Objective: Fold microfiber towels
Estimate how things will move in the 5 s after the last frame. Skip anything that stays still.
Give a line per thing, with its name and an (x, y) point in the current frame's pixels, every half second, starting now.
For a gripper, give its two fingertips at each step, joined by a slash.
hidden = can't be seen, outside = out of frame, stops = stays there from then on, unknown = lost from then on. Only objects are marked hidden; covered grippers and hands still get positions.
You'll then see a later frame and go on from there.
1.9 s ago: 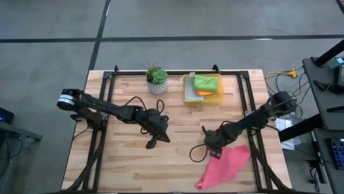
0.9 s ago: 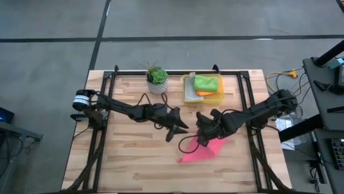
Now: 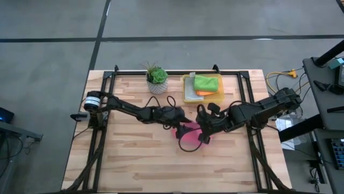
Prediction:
pink microfiber towel: (191, 134) (192, 134) (192, 134) (192, 131) (191, 127) (188, 119) (181, 129) (178, 156) (181, 140) (181, 135) (181, 140)
robot's left gripper: (191, 122)/(193, 129) (188, 114)/(191, 122) (185, 130)/(184, 138) (181, 135)/(180, 140) (179, 136)/(178, 137) (166, 119)/(166, 119) (150, 124)/(150, 124) (151, 133)/(151, 133) (162, 119)/(162, 119) (160, 118)/(160, 118) (158, 134)/(158, 134)
robot's right gripper: (198, 123)/(198, 123) (199, 124)/(199, 124) (198, 125)/(198, 125) (201, 122)/(201, 122) (206, 121)/(206, 121) (206, 112)/(206, 112) (206, 132)/(206, 132) (209, 137)/(209, 137) (204, 120)/(204, 120) (203, 121)/(203, 121) (205, 138)/(205, 138)

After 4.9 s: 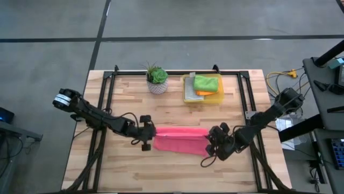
robot's left gripper: (158, 134)/(158, 134) (157, 139)/(157, 139) (155, 140)/(154, 145) (158, 140)/(158, 143) (162, 131)/(162, 131) (158, 139)/(158, 139) (159, 151)/(159, 151) (151, 148)/(151, 148) (156, 145)/(152, 146) (160, 147)/(156, 148) (161, 148)/(157, 149)
robot's right gripper: (206, 135)/(206, 135) (203, 147)/(203, 147) (201, 152)/(203, 148) (200, 149)/(202, 147) (202, 146)/(202, 146) (200, 132)/(200, 132) (192, 117)/(192, 117) (184, 153)/(184, 152) (172, 174)/(171, 165) (175, 168)/(174, 160) (174, 162)/(174, 155)

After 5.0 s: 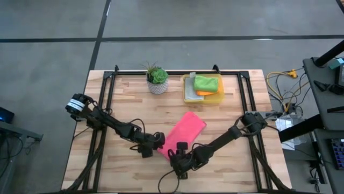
pink microfiber towel: (181, 139) (178, 141) (176, 145) (180, 156) (181, 152) (182, 148) (183, 146) (184, 145) (184, 145) (185, 142) (184, 137)
robot's left gripper: (161, 148)/(157, 149) (159, 149)/(159, 149) (153, 157)/(153, 157) (155, 159)/(155, 159) (159, 159)/(159, 159) (161, 157)/(161, 157) (172, 149)/(171, 150) (180, 148)/(179, 155) (179, 147)/(179, 148) (174, 141)/(174, 141) (174, 132)/(174, 132)
robot's right gripper: (174, 162)/(174, 155) (173, 155)/(173, 155) (178, 168)/(178, 168) (181, 166)/(181, 166) (185, 156)/(185, 156) (185, 143)/(185, 143) (188, 140)/(188, 140) (188, 140)/(188, 140) (190, 141)/(190, 141) (191, 134)/(191, 134) (190, 128)/(190, 128)

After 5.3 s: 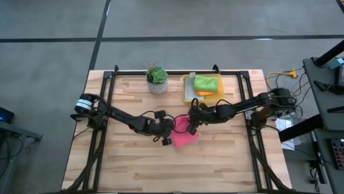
pink microfiber towel: (183, 132) (180, 129) (177, 127) (176, 125) (175, 123) (174, 122) (173, 121) (172, 120) stops
robot's left gripper: (174, 127)/(174, 127) (169, 123)/(169, 123) (164, 115)/(164, 115) (163, 110)/(163, 110) (163, 113)/(163, 113) (164, 117)/(166, 123) (165, 136)/(165, 136) (166, 134)/(166, 134) (166, 125)/(166, 125) (161, 132)/(161, 132) (159, 132)/(159, 132)
robot's right gripper: (188, 121)/(189, 119) (185, 129)/(186, 123) (186, 134)/(186, 129) (184, 128)/(185, 123) (178, 122)/(178, 117) (173, 119)/(174, 115) (174, 117)/(176, 113) (174, 109)/(175, 106) (177, 110)/(177, 110) (175, 102)/(175, 102) (175, 120)/(175, 120)

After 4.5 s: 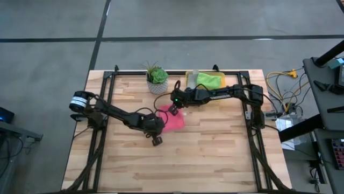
pink microfiber towel: (171, 118) (170, 119) (170, 121) (169, 128) (168, 128) (167, 127) (167, 126) (167, 125) (167, 125) (167, 127) (173, 133)
robot's left gripper: (161, 132)/(161, 132) (159, 132)/(159, 132) (160, 125)/(160, 125) (159, 136)/(159, 136) (157, 126)/(157, 126) (159, 128)/(159, 128) (169, 140)/(169, 140) (170, 139)/(172, 145) (166, 135)/(168, 142) (161, 135)/(163, 141) (165, 146)/(165, 146)
robot's right gripper: (175, 102)/(175, 102) (175, 120)/(175, 120) (179, 124)/(179, 124) (176, 124)/(176, 124) (173, 120)/(173, 120) (172, 126)/(172, 126) (181, 140)/(179, 136) (185, 136)/(181, 129) (180, 133)/(176, 126) (181, 130)/(179, 125) (188, 144)/(188, 144)

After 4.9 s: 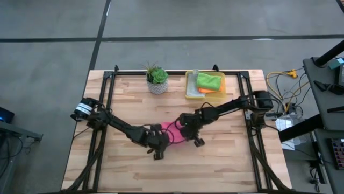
pink microfiber towel: (173, 133) (174, 137) (175, 141) (175, 144) (174, 142) (173, 141) (173, 138) (173, 135) (170, 134) stops
robot's left gripper: (164, 142)/(164, 142) (165, 150)/(165, 150) (164, 149)/(164, 149) (163, 149)/(163, 149) (165, 144)/(165, 144) (164, 134)/(164, 134) (165, 131)/(165, 131) (165, 122)/(166, 127) (167, 129)/(164, 136) (169, 131)/(166, 136) (167, 128)/(165, 133)
robot's right gripper: (186, 139)/(186, 139) (188, 147)/(188, 147) (190, 152)/(188, 149) (180, 144)/(180, 141) (181, 148)/(181, 148) (180, 148)/(180, 148) (183, 137)/(183, 137) (177, 133)/(177, 133) (172, 137)/(172, 137) (172, 141)/(173, 138) (173, 139)/(175, 133)

